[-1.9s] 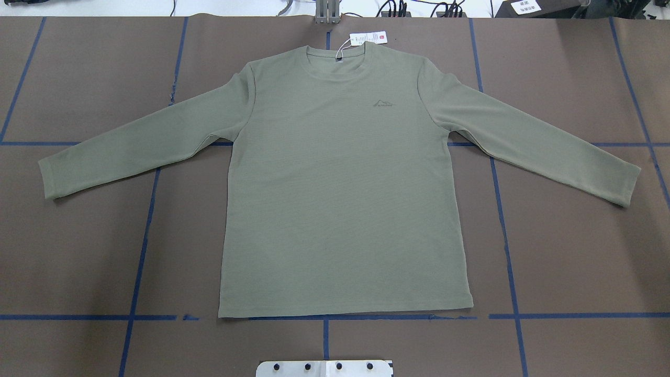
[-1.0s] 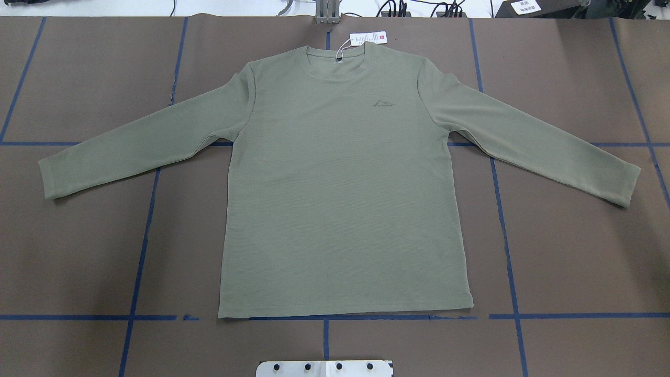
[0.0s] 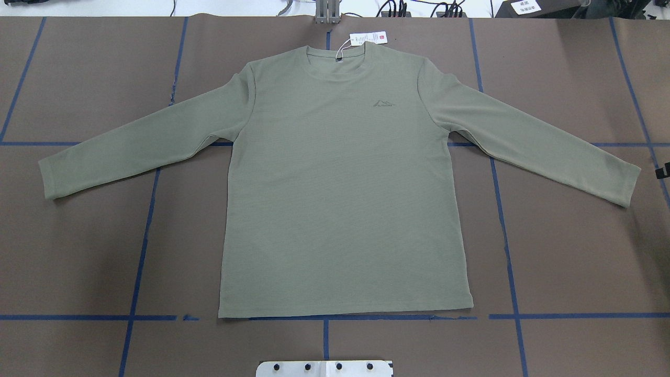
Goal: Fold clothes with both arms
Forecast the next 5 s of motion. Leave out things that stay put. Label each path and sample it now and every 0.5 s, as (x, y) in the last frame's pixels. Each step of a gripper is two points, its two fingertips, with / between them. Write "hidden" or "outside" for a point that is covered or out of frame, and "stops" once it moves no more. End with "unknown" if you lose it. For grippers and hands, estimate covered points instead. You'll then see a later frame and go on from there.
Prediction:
green long-sleeve shirt: (341, 178) (341, 178) (341, 178) (341, 178) (341, 178) (341, 178) (341, 178) (340, 177) (331, 176) (326, 176) (321, 179)
robot's right gripper: (659, 174)/outside (629, 176)/(663, 175) (620, 180)/(653, 178) (614, 181)/(647, 179) (618, 183)/(638, 182) (622, 181)/(625, 181) (614, 173)/(615, 173) (575, 136)/(577, 136) (498, 77)/(500, 77) (408, 57)/(410, 57) (320, 89)/(323, 89)

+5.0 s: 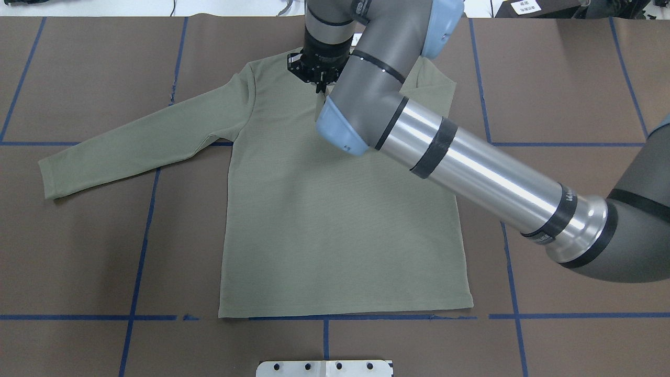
robot's left gripper: outside outside outside outside outside outside (22, 149)/(63, 145) (26, 165)/(65, 161) (22, 173)/(60, 169) (25, 177)/(63, 173) (26, 180)/(64, 177)
robot's right gripper: (320, 89)/(323, 89) (298, 118)/(300, 118) (277, 113)/(279, 113) (237, 110)/(262, 111) (247, 115)/(289, 119) (348, 117)/(389, 123) (444, 117)/(485, 121) (507, 131)/(548, 129) (537, 134)/(578, 132) stops

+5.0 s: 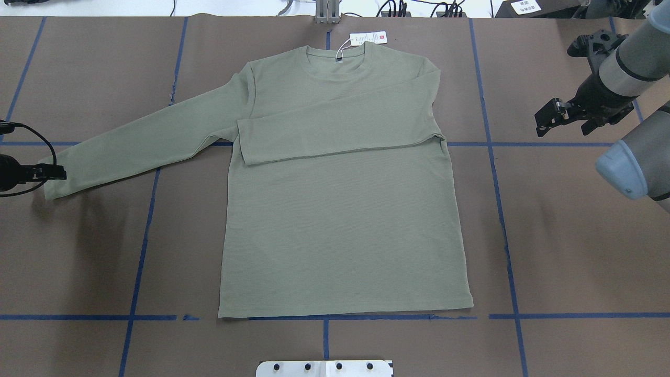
green long-sleeve shirt: (319, 180) (319, 180) (319, 180) (320, 180) (324, 180) (331, 181) (337, 181) (340, 182) stops
robot's left gripper: (26, 180)/(64, 177) (30, 183)/(63, 180) (39, 183)/(62, 179) (55, 178)/(57, 177) (74, 169)/(75, 169) (140, 118)/(142, 118) (232, 68)/(233, 68) (372, 95)/(373, 95) (400, 119)/(401, 118) (425, 154)/(445, 150) (399, 149)/(442, 145)
robot's right gripper: (540, 134)/(581, 131) (539, 133)/(581, 131) (540, 133)/(582, 131) (541, 132)/(582, 130) (550, 132)/(593, 131) (578, 144)/(622, 143) (608, 157)/(652, 157) (614, 157)/(659, 158) (613, 155)/(658, 156) (610, 151)/(654, 153) (601, 148)/(645, 151)

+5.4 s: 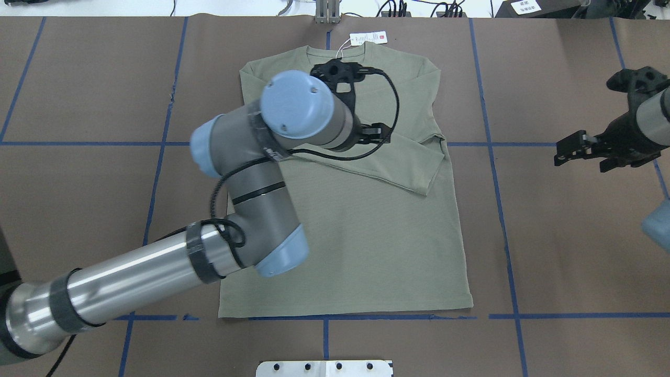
robot's left gripper: (334, 139)/(375, 140) (244, 150)/(287, 160) (221, 159)/(263, 170) (222, 161)/(264, 172) (222, 162)/(265, 173) (222, 162)/(265, 173) (222, 163)/(265, 174) (227, 211)/(268, 215) (227, 289)/(268, 285) (215, 306)/(254, 302) (213, 306)/(247, 303)
robot's right gripper: (553, 164)/(596, 170) (480, 234)/(523, 242) (453, 290)/(495, 296) (448, 299)/(488, 304) (448, 300)/(483, 304) (455, 301)/(472, 303) (460, 300)/(462, 301) (459, 292)/(461, 293) (459, 282)/(461, 283) stops

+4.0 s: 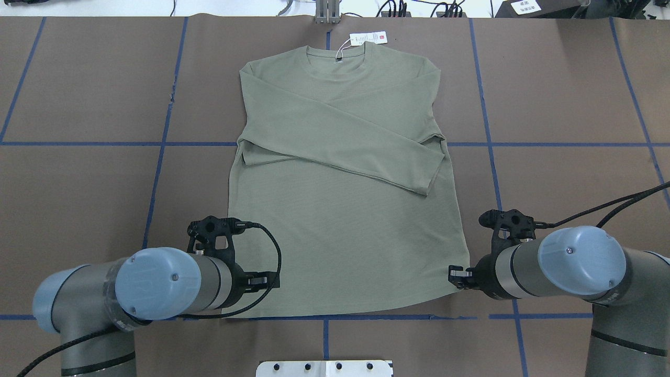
green long-sleeve shirt: (342, 184) (342, 184) (342, 184) (341, 183) (341, 183) (342, 183) (344, 210) (345, 240) (343, 233) (346, 194) (342, 184)
robot's left gripper: (227, 289)/(268, 285) (215, 306)/(254, 302) (213, 306)/(247, 303) (217, 308)/(243, 306) (227, 308)/(237, 306) (232, 306)/(233, 306) (218, 321)/(220, 321) outside (200, 336)/(201, 336) (200, 218)/(201, 218) (211, 157)/(213, 157)
robot's right gripper: (459, 282)/(461, 283) (460, 279)/(462, 279) (460, 278)/(462, 278) (461, 277)/(463, 278) (463, 275)/(465, 276) (466, 273)/(468, 274) (488, 297)/(490, 298) (509, 352)/(511, 353) (499, 282)/(501, 282) (491, 198)/(493, 198) (453, 141)/(455, 142)

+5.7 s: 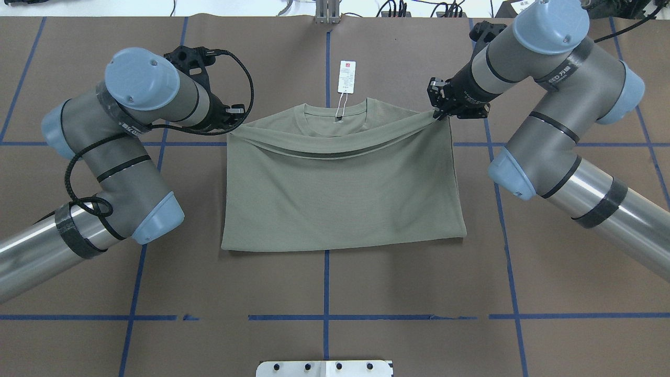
green long-sleeve shirt: (341, 180) (341, 176) (341, 171) (341, 171) (341, 173) (341, 173) (341, 173) (341, 173) (341, 173) (393, 229) (427, 269)
robot's left gripper: (229, 125)/(230, 125) (228, 109)/(229, 109) (226, 108)/(227, 108) (229, 108)/(230, 107) (219, 108)/(244, 103) (216, 107)/(254, 99) stops
robot's right gripper: (436, 115)/(438, 116) (439, 112)/(441, 112) (437, 97)/(439, 98) (432, 97)/(434, 98) (417, 96)/(440, 107) (426, 149)/(461, 164) (440, 198)/(475, 211) (448, 210)/(461, 214) (473, 236)/(473, 236) (495, 320)/(495, 320) outside

